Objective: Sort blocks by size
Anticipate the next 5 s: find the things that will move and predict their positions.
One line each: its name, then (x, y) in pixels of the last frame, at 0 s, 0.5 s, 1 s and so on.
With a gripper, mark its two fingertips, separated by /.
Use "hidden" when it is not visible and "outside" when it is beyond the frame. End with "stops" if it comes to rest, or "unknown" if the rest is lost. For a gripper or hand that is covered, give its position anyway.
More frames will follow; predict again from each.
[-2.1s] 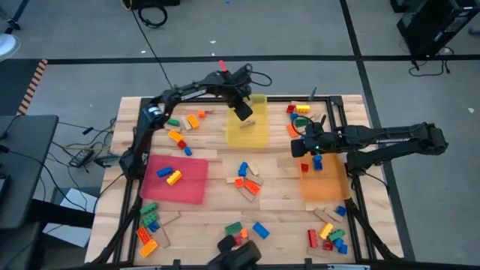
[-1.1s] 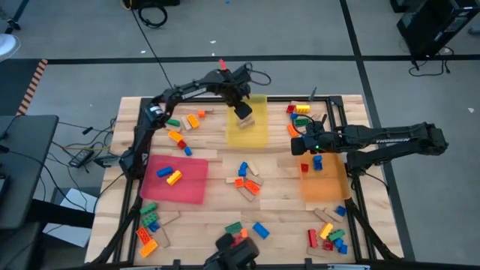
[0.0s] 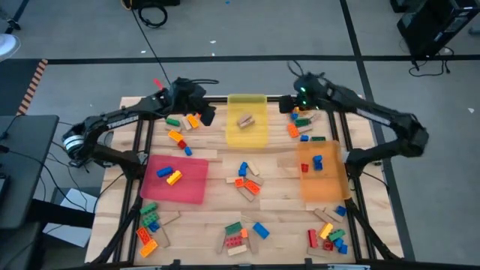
long orange brick: (293, 130) (293, 130) (293, 130) (292, 132) (291, 134) (292, 130) hidden hidden hidden (262, 129) (261, 130)
robot's left gripper: (210, 102)/(216, 108) (208, 107)/(214, 112) (209, 106)/(215, 111) (210, 104)/(216, 109) (210, 104)/(216, 109) (211, 103)/(217, 109) (227, 106)/(232, 114) (247, 127)/(253, 135) (258, 128)/(266, 137) stops
robot's right gripper: (282, 104)/(293, 102) (284, 126)/(295, 122) (287, 131)/(297, 128) (282, 133)/(291, 131) (285, 135)/(293, 134) (285, 134)/(291, 132) (293, 115)/(299, 114) (275, 118)/(279, 113) (259, 127)/(263, 121) (256, 134)/(259, 127) (255, 136)/(258, 129)

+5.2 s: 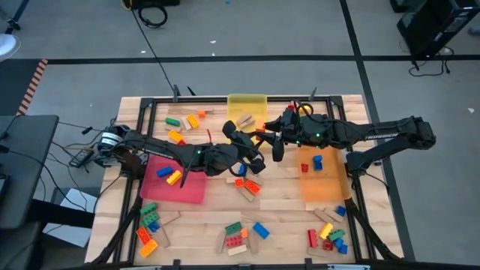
long orange brick: (261, 130) (245, 130) (230, 130) (213, 131) hidden hidden hidden hidden hidden (191, 179) (191, 179)
robot's left gripper: (260, 128)/(264, 134) (259, 128)/(264, 134) (247, 125)/(252, 131) (193, 148)/(198, 152) (185, 183)/(189, 187) (185, 183)/(188, 187) (185, 180)/(188, 185) (185, 179)/(187, 186) (189, 180)/(190, 188) (190, 174)/(191, 182) (190, 173)/(192, 181)
robot's right gripper: (255, 136)/(258, 129) (260, 138)/(263, 127) (277, 137)/(281, 128) (281, 139)/(285, 131) (282, 146)/(285, 139) (279, 152)/(283, 144) (276, 148)/(280, 142) (274, 148)/(278, 143) (250, 157)/(254, 151) (246, 184)/(251, 177) (266, 211)/(272, 206)

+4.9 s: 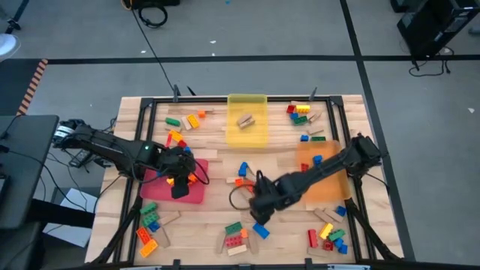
long blue brick: (261, 230) (261, 230) (261, 230) (261, 230) (258, 232) (263, 210) (269, 187) (268, 164) (257, 138) (248, 118) (245, 120)
robot's left gripper: (190, 173)/(191, 181) (190, 173)/(192, 181) (191, 174)/(192, 182) (191, 174)/(192, 182) (191, 174)/(192, 182) (191, 174)/(192, 182) (197, 173)/(198, 181) (225, 162)/(227, 170) (243, 139)/(248, 147) (244, 122)/(250, 129) (243, 120)/(250, 127)
robot's right gripper: (266, 208)/(272, 202) (263, 224)/(272, 215) (259, 238)/(270, 228) (257, 236)/(266, 225) (255, 239)/(262, 229) (257, 236)/(261, 230) (270, 209)/(276, 203) (267, 155)/(275, 151) (252, 127)/(259, 121) (243, 122)/(248, 116) (240, 124)/(244, 117)

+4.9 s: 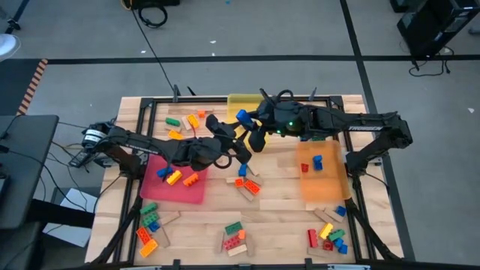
long blue brick: (245, 119) (246, 122) (248, 122) (250, 121) (250, 121) (251, 121) (252, 121) (252, 121) (251, 121) (242, 119) (231, 119)
robot's left gripper: (243, 120)/(250, 126) (248, 127)/(254, 135) (251, 128)/(256, 137) (251, 124)/(257, 132) (252, 121)/(258, 129) (252, 120)/(257, 127) (252, 120)/(256, 125) (251, 119)/(255, 124) (251, 119)/(254, 124) (244, 118)/(248, 122) (214, 131)/(218, 134)
robot's right gripper: (241, 124)/(245, 117) (244, 127)/(246, 118) (254, 127)/(256, 118) (247, 127)/(250, 118) (247, 128)/(250, 119) (247, 130)/(250, 120) (247, 130)/(251, 117) (247, 131)/(250, 117) (247, 131)/(250, 117) (251, 127)/(254, 114) (261, 123)/(265, 111)

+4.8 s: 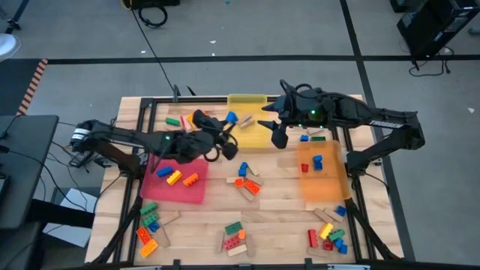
long blue brick: (231, 119) hidden hidden hidden hidden hidden hidden (172, 181) stops
robot's left gripper: (230, 120)/(234, 124) (188, 154)/(190, 158) (172, 177)/(172, 182) (167, 181)/(167, 185) (166, 179)/(166, 186) (168, 175)/(169, 183) (190, 171)/(189, 179) (200, 165)/(198, 174) (187, 151)/(186, 159) stops
robot's right gripper: (258, 123)/(262, 110) (263, 123)/(267, 112) (266, 136)/(272, 127) (271, 158)/(277, 152) (271, 164)/(277, 160) (270, 163)/(277, 159) (268, 163)/(274, 159) (261, 163)/(267, 159) (243, 177)/(249, 170) (250, 188)/(256, 180) (249, 172)/(255, 166)

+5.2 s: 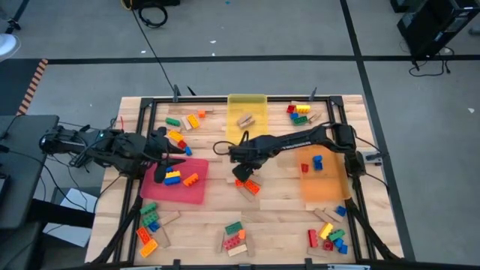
robot's left gripper: (186, 153)/(186, 160) (186, 153)/(186, 160) (186, 153)/(186, 160) (188, 140)/(190, 147) (194, 137)/(197, 144) (195, 135)/(198, 142) (195, 134)/(198, 140) stops
robot's right gripper: (247, 170)/(254, 165) (250, 169)/(256, 165) (252, 165)/(256, 163) (247, 128)/(251, 126) (237, 124)/(240, 121) (242, 135)/(246, 129) (244, 122)/(249, 117) (262, 94)/(269, 89) (291, 98)/(299, 97) (290, 111)/(298, 110) (288, 119)/(297, 117)

